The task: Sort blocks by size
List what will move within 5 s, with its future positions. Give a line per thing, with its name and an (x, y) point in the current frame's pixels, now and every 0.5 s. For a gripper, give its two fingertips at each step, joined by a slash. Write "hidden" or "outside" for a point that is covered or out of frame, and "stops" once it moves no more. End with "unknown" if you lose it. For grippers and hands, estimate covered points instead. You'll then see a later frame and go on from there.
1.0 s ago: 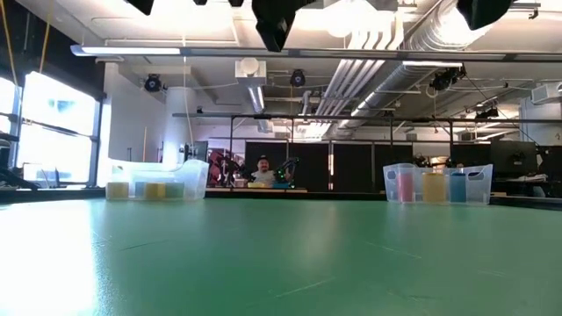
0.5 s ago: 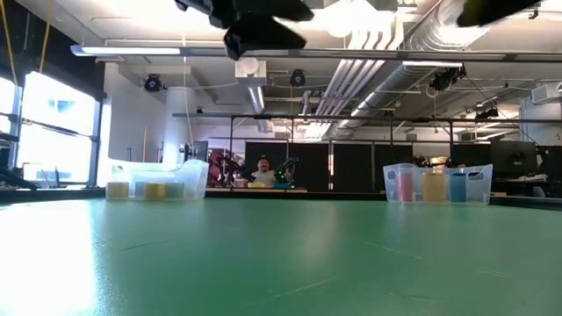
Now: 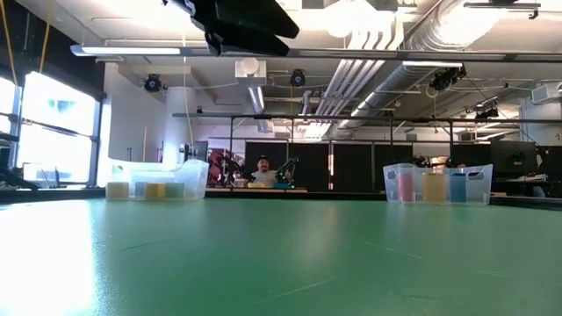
robot's left gripper: (288, 52)/(296, 36) (286, 55)/(293, 40) (291, 47)/(296, 30) (294, 40)/(299, 18) (227, 60)/(225, 43) (163, 60)/(152, 45) (143, 71)/(131, 58) (144, 79)/(132, 67) (144, 79)/(132, 68) (145, 81)/(135, 72) (138, 77)/(137, 76)
robot's right gripper: outside outside outside (451, 75)/(450, 75) (409, 68)/(409, 68) (451, 69)/(451, 69) (474, 56)/(474, 56) (464, 67)/(464, 67) (454, 69)/(454, 69) (459, 70)/(459, 70) (461, 69)/(461, 69)

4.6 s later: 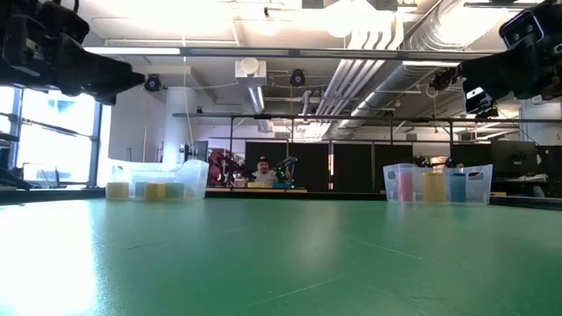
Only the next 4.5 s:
robot's left gripper: (145, 80)/(133, 72) (138, 78)/(138, 77) (140, 79)/(140, 79) (140, 80)/(140, 80) (140, 80)/(140, 80) (140, 80)/(140, 80) (140, 80)/(140, 80) (131, 92)/(131, 92) (132, 88)/(132, 88) (131, 76)/(131, 76)
robot's right gripper: (461, 69)/(461, 69) (461, 69)/(461, 69) (455, 73)/(455, 73) (450, 82)/(450, 82) stops

